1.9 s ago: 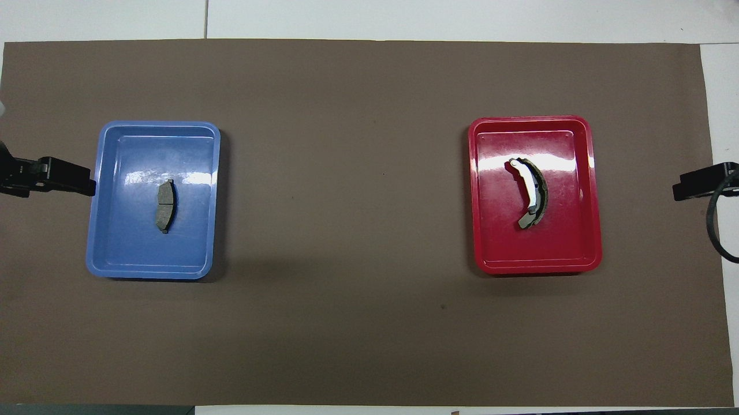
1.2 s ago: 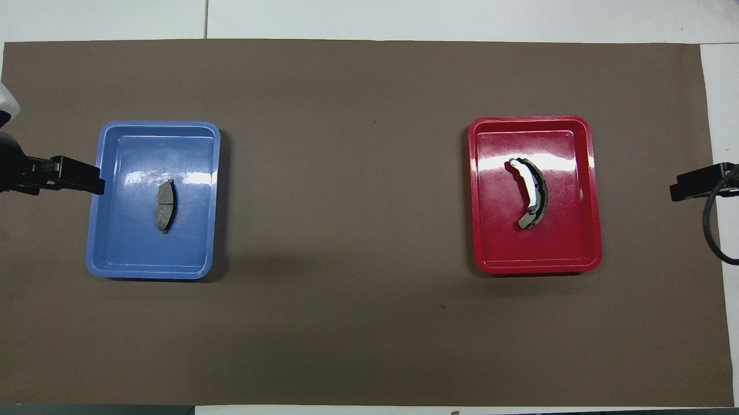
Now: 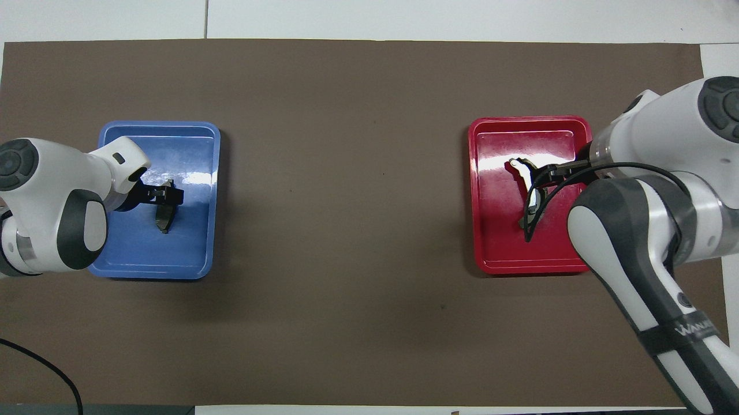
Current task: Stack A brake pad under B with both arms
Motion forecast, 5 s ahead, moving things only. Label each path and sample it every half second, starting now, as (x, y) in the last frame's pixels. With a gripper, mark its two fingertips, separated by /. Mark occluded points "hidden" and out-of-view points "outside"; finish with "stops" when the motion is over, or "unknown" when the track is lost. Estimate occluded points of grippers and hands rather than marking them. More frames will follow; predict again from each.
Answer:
small grey brake pad: (165, 206) (165, 206) (162, 205) (142, 182) (203, 162) (293, 172) hidden hidden hidden hidden hidden
long curved brake shoe: (530, 193) (530, 193) (530, 193) (530, 193) (530, 193) (530, 193) (530, 193) (534, 186) (542, 177) stops
robot's left gripper: (177, 198)/(137, 197) (180, 203)/(150, 203) (173, 206)/(156, 206) (146, 179)/(127, 178) (212, 151)/(191, 152) (311, 168)/(290, 170) (374, 196)/(356, 196) (394, 202)/(376, 203) (408, 221)/(391, 222) (407, 219)/(390, 220) (402, 200)/(361, 204)
robot's right gripper: (583, 178)/(535, 184) (560, 192)/(519, 196) (548, 194)/(514, 198) (547, 195)/(518, 198) (547, 195)/(522, 197) (546, 197)/(522, 199) (543, 197)/(526, 199) (547, 191)/(530, 193) (560, 178)/(542, 180) stops

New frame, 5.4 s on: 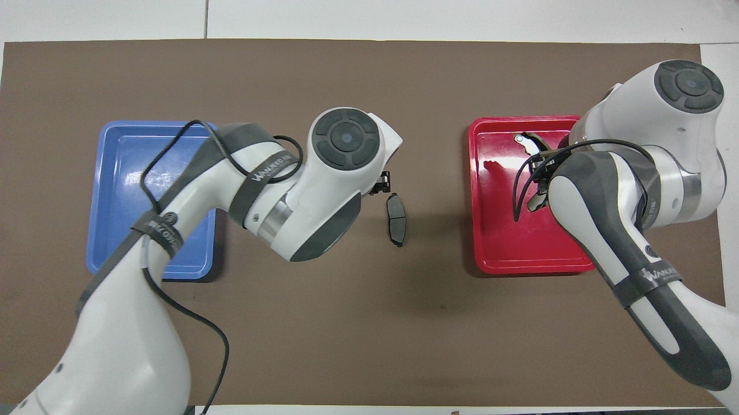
long curved brake shoe: (537, 172) (463, 186) (408, 201) (396, 210) (398, 215) stops
robot's left gripper: (371, 188)/(325, 191) (247, 155)/(191, 155) (111, 150)/(47, 151) (106, 159)/(44, 161) (105, 168)/(44, 170) (110, 167)/(49, 168) (103, 166)/(40, 167) (100, 168)/(36, 170) (101, 169)/(38, 170) (104, 168)/(40, 169) (112, 173)/(48, 172)
robot's right gripper: (556, 176)/(537, 178) (479, 193)/(459, 194) (424, 206)/(405, 207) (412, 214)/(394, 215) (416, 219)/(398, 221) (417, 222)/(400, 223) (423, 218)/(393, 221) (472, 187)/(424, 189) (639, 188)/(578, 191) outside/(673, 205) outside/(681, 206)

